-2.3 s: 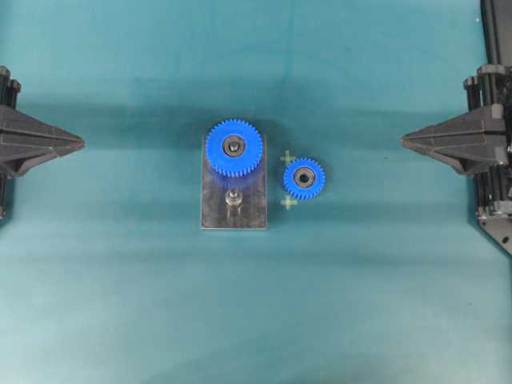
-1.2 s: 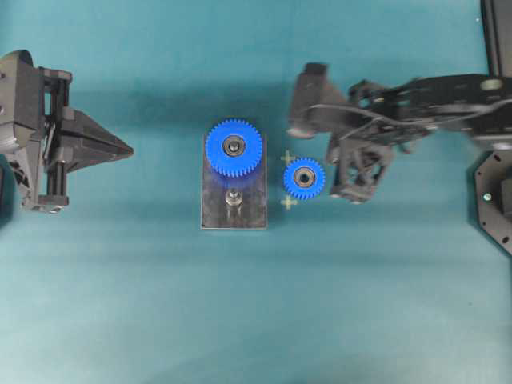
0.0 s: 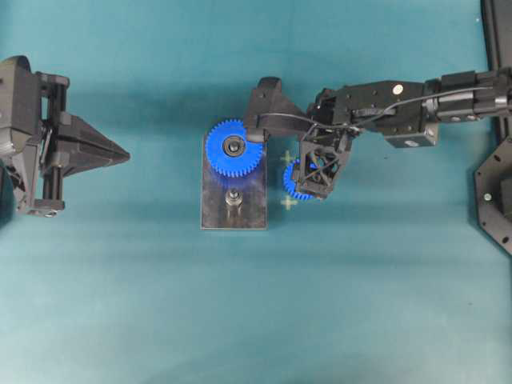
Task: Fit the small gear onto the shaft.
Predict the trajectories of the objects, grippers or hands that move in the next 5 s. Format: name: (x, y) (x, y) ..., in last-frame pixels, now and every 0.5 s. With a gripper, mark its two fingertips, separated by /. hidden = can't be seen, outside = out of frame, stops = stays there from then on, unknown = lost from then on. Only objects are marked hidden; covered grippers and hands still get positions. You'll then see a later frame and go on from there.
small blue gear: (304, 178) (304, 178) (304, 178) (276, 171) (240, 194) (235, 195) stops
robot's left gripper: (132, 158)/(132, 160) (132, 158)/(132, 160) (133, 157)/(133, 159) (133, 158)/(132, 161) (132, 159)/(132, 161) (129, 162)/(128, 164) (128, 162)/(128, 164) (127, 163)/(127, 165) (127, 162)/(127, 164) (123, 166)/(123, 168) (121, 168)/(121, 170)
robot's right gripper: (306, 179)/(316, 141) (308, 183)/(317, 144) (308, 171)/(312, 155) (285, 158)/(291, 141) (242, 187)/(246, 169) (239, 184)/(243, 166) (239, 185)/(243, 167) (237, 193)/(245, 158) (239, 193)/(248, 160) (251, 212)/(270, 186) (262, 199)/(283, 195)

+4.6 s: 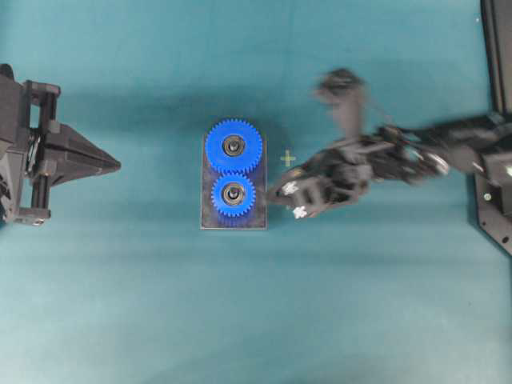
robot's left gripper: (123, 166)/(123, 169) (121, 168)/(121, 170) (114, 168)/(114, 170) (109, 165)/(109, 167) (109, 166)/(109, 168) (107, 165)/(106, 167) stops
robot's right gripper: (265, 199)/(285, 186) (255, 202)/(277, 199) (242, 196)/(263, 197) (248, 202)/(261, 205) (253, 202)/(258, 204) (248, 201)/(252, 204) (247, 203)/(253, 207) (246, 203)/(264, 215) (254, 177)/(270, 187) (249, 184)/(267, 192) (248, 210)/(264, 215)

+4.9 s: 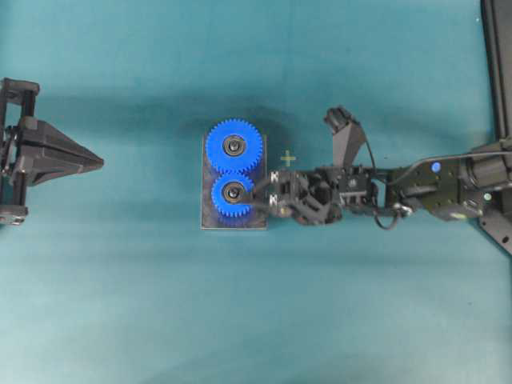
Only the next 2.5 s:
robot's left gripper: (105, 164)/(105, 166) (102, 164)/(102, 166) (99, 162)/(99, 164) (97, 161)/(97, 164) (100, 161)/(100, 163) (91, 163)/(91, 165)
robot's right gripper: (248, 201)/(264, 207) (252, 222)/(267, 226) (273, 224)/(285, 219) (283, 230)/(291, 214) (286, 237)/(289, 212) (289, 237)/(290, 208)

